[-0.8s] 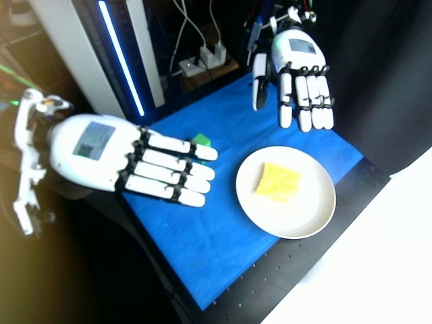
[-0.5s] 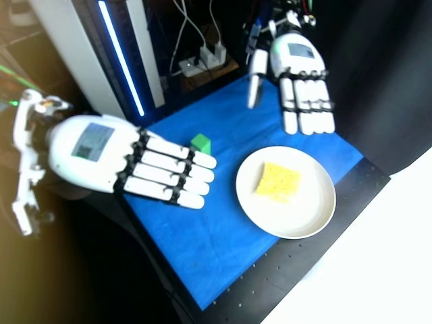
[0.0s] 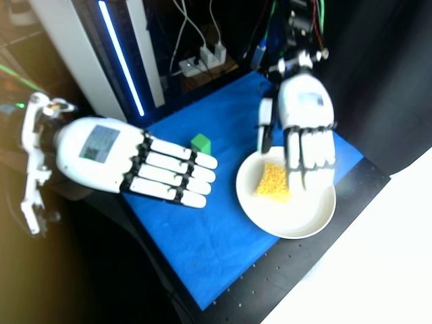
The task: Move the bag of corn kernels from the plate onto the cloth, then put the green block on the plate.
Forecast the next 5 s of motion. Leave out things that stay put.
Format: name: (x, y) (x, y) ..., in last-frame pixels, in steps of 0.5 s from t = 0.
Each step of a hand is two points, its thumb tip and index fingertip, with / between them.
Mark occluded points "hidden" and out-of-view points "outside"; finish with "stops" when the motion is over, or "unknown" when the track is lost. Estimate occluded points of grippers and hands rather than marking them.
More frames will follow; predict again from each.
bag of yellow corn kernels: (278, 182) (278, 182) (278, 180) (282, 166) (268, 134) (245, 118) (236, 118) stops
left white robot hand: (181, 149)/(216, 164) (181, 150)/(216, 164) (181, 150)/(215, 165) (180, 151)/(214, 166) (178, 152)/(212, 168) (176, 154)/(210, 171) (180, 147)/(211, 159) (189, 140)/(221, 145) (197, 143)/(226, 144) (205, 137)/(226, 135) (237, 140)/(261, 135)
right white robot hand: (263, 153)/(296, 193) (265, 162)/(285, 199) (271, 169)/(276, 202) (277, 158)/(279, 185) (262, 127)/(265, 144) (237, 109)/(245, 130) (234, 95)/(264, 122) (249, 83)/(299, 102) (262, 82)/(313, 94) stops

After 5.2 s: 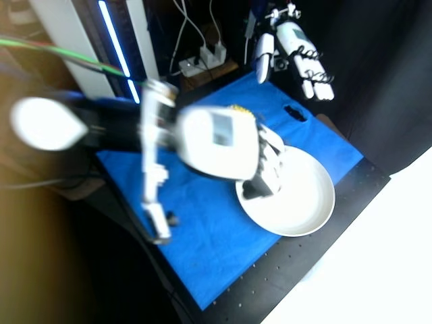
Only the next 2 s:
left white robot hand: (257, 155)/(281, 149) (262, 172)/(288, 170) (268, 163)/(311, 164) (240, 137)/(278, 131) (178, 123)/(217, 124)
right white robot hand: (261, 82)/(310, 97) (260, 85)/(308, 98) (261, 88)/(307, 100) (262, 87)/(308, 98) (265, 80)/(313, 88)

